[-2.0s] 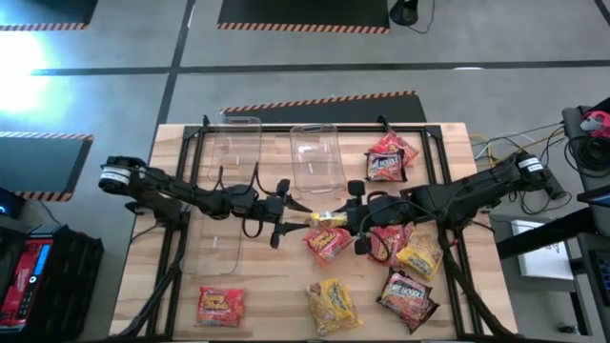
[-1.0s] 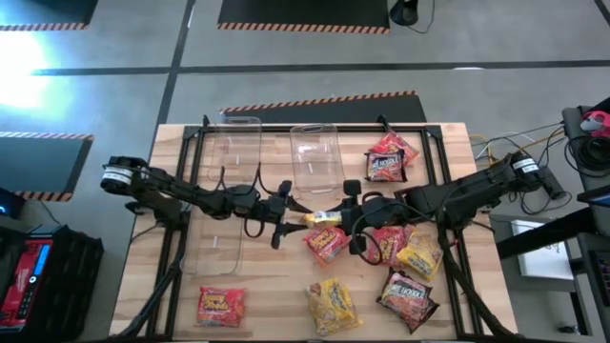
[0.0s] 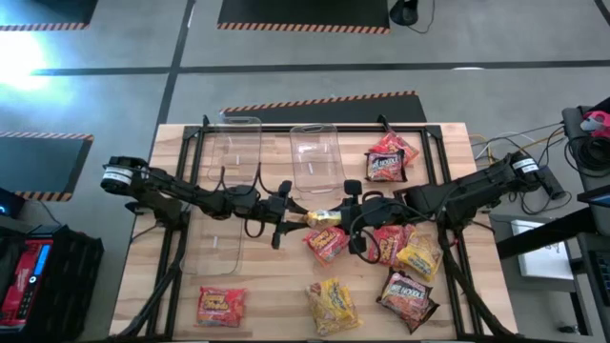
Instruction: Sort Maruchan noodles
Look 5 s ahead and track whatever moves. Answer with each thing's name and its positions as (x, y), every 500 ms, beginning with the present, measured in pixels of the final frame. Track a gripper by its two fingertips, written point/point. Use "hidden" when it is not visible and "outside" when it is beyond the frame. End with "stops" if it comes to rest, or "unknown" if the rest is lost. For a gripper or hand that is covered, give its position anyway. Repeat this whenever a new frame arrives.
yellow noodle packet: (324, 218) (326, 219) (330, 219) (334, 229) (336, 238) (331, 237) (327, 236) (328, 228) (319, 195) (281, 153) (251, 131)
robot's left gripper: (314, 214)/(312, 223) (308, 206)/(307, 222) (306, 203)/(304, 220) (319, 206)/(317, 224) (336, 215)/(334, 232) (334, 225)/(332, 240) (331, 232)/(329, 242) (331, 228)/(330, 235) (314, 189)/(315, 196) (270, 148)/(273, 153) (245, 131)/(250, 135)
robot's right gripper: (327, 222)/(327, 213) (331, 222)/(330, 214) (335, 222)/(336, 215) (341, 236)/(341, 229) (341, 242)/(341, 236) (336, 242)/(336, 235) (334, 244)/(334, 235) (344, 246)/(344, 235) (355, 238)/(355, 227) (353, 233)/(353, 221) (353, 233)/(353, 221)

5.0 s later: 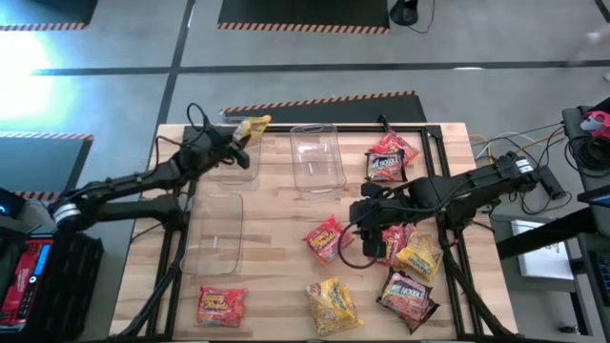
robot's left gripper: (245, 131)/(250, 135) (239, 133)/(244, 136) (246, 138)/(251, 141) (245, 138)/(251, 142) (239, 133)/(247, 138) (234, 124)/(243, 129) (249, 125)/(256, 131) (282, 185)/(283, 193) (284, 221)/(285, 231) (305, 240)/(308, 249) (308, 245)/(312, 251)
robot's right gripper: (353, 233)/(353, 221) (353, 233)/(353, 221) (353, 233)/(353, 221) (352, 233)/(352, 221) (352, 233)/(352, 221) (352, 233)/(352, 221) (352, 233)/(352, 221) (351, 233)/(351, 221) (351, 233)/(351, 221) (337, 234)/(336, 222) (335, 235)/(335, 224)

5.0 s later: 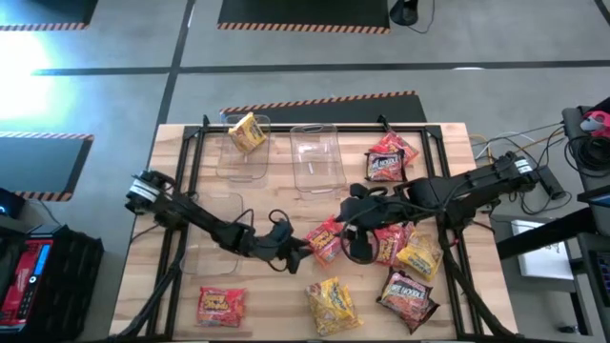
robot's left gripper: (308, 245)/(312, 251) (305, 240)/(309, 245) (307, 232)/(312, 237) (312, 240)/(315, 245) (313, 237)/(316, 243) (310, 228)/(313, 234) (308, 219)/(312, 225) (306, 219)/(312, 225) (311, 227)/(318, 231) (312, 233)/(318, 236) (312, 234)/(317, 237)
robot's right gripper: (335, 235)/(335, 224) (348, 258)/(349, 247) (344, 257)/(346, 247) (341, 254)/(343, 246) (340, 249)/(341, 246) (341, 248)/(341, 247) (342, 249)/(342, 248) (342, 249)/(342, 248) (342, 247)/(342, 246) (338, 242)/(338, 242) (332, 240)/(332, 239)

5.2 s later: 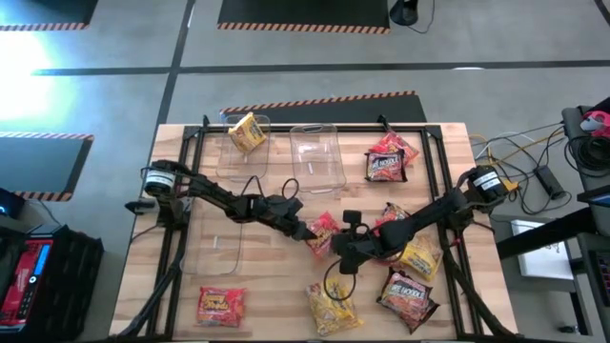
red noodle packet: (324, 235) (324, 236) (329, 239) (338, 232) (332, 205) (323, 173) (313, 141) (308, 136) stops
robot's left gripper: (313, 236)/(316, 238) (314, 236)/(315, 238) (319, 238)/(320, 239) (324, 230)/(325, 231) (337, 209)/(338, 211) (337, 180)/(338, 183) (307, 131)/(308, 135) (299, 133)/(301, 136) (298, 136)/(301, 140) (300, 130)/(304, 137) (319, 137)/(323, 145)
robot's right gripper: (332, 239)/(332, 238) (335, 243)/(335, 243) (345, 251)/(345, 250) (350, 270)/(350, 269) (350, 277)/(350, 276) (352, 277)/(352, 277) (347, 263)/(347, 263) (342, 250)/(342, 250) (342, 250)/(342, 249) (343, 250)/(342, 249) (352, 247)/(352, 247)

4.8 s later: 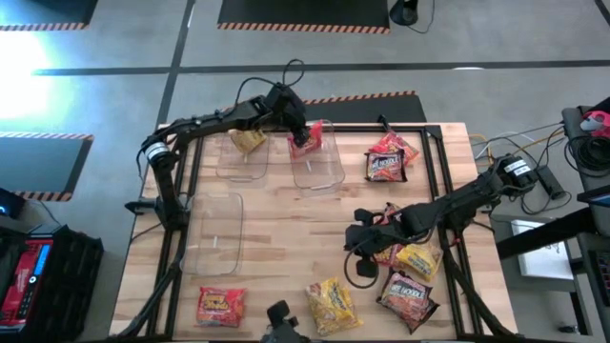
yellow noodle packet: (333, 306) (333, 306) (333, 306) (332, 306) (327, 302) (320, 300) (318, 299) stops
robot's left gripper: (306, 123)/(311, 130) (327, 174)/(329, 184) (308, 251)/(310, 260) (303, 272)/(306, 283) (305, 280)/(308, 291) (297, 284)/(302, 292) (296, 285)/(301, 292) (295, 288)/(300, 296) (292, 295)/(297, 302) (289, 291)/(296, 296) (299, 297)/(306, 300)
robot's right gripper: (345, 249)/(345, 249) (360, 249)/(360, 249) (346, 281)/(346, 280) (347, 328)/(347, 328) (342, 327)/(342, 327) (335, 305)/(335, 304) (326, 301)/(326, 301) (326, 300)/(326, 299) stops

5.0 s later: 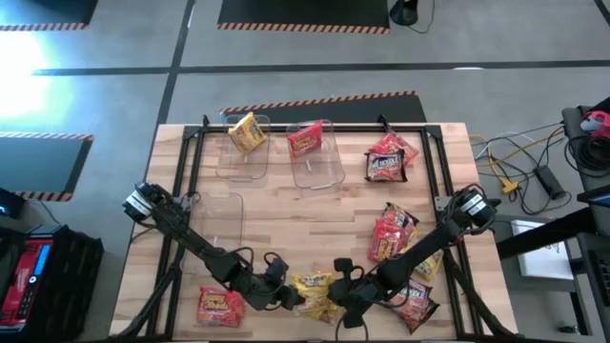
robot's left gripper: (299, 297)/(306, 300) (302, 294)/(307, 296) (303, 294)/(307, 297) (307, 287)/(309, 290) stops
robot's right gripper: (329, 297)/(329, 296) (329, 297)/(329, 296) (337, 302)/(336, 301) (342, 305)/(342, 304) (344, 303)/(344, 303) (342, 305)/(342, 304) (335, 302)/(335, 302) (331, 295)/(330, 294) stops

